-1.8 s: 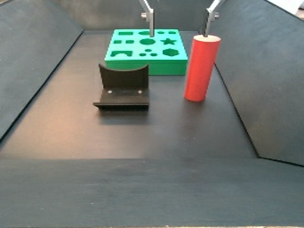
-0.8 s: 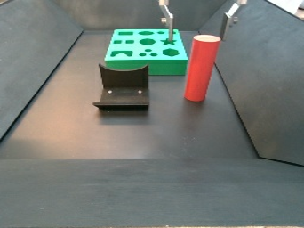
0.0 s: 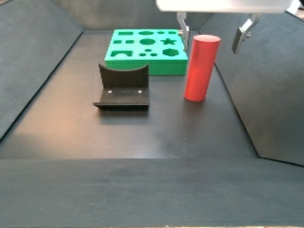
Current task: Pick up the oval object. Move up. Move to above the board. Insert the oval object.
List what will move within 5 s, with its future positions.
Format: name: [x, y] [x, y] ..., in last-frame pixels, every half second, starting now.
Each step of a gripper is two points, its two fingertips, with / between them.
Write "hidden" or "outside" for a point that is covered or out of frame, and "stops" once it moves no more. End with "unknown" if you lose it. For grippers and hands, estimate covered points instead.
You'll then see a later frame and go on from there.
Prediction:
red oval peg: [201, 68] [201, 68] [201, 68] [201, 68] [201, 68] [202, 68] [204, 68] [206, 67] [205, 66] [207, 57] [212, 41]
gripper: [188, 50]/[230, 52] [188, 51]/[229, 54] [186, 53]/[225, 55] [185, 57]/[223, 60] [186, 56]/[222, 59] [186, 57]/[223, 60] [187, 60]/[224, 62] [198, 59]/[214, 60] [198, 60]/[215, 61] [199, 50]/[216, 51] [203, 33]/[221, 34]

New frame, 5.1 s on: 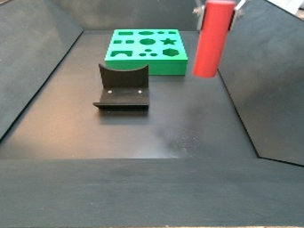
red oval peg: [213, 38] [223, 19] [216, 10] [205, 3] hidden hidden hidden [167, 0] [166, 0] [163, 1] [157, 2]
gripper: [205, 28]/[223, 30] outside/[236, 1] outside outside outside outside outside outside outside outside outside

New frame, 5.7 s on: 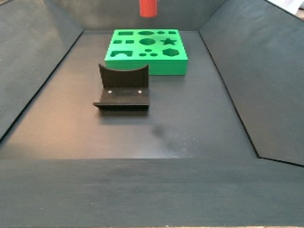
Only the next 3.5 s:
red oval peg: [148, 5] [146, 7] [144, 9] [145, 12] [144, 15] [145, 15] [146, 16] [146, 19]
gripper: outside outside outside [138, 1]/outside [137, 7]/[148, 5] [138, 7]/[150, 6] [140, 10]/[151, 10] [140, 14]/[151, 14]

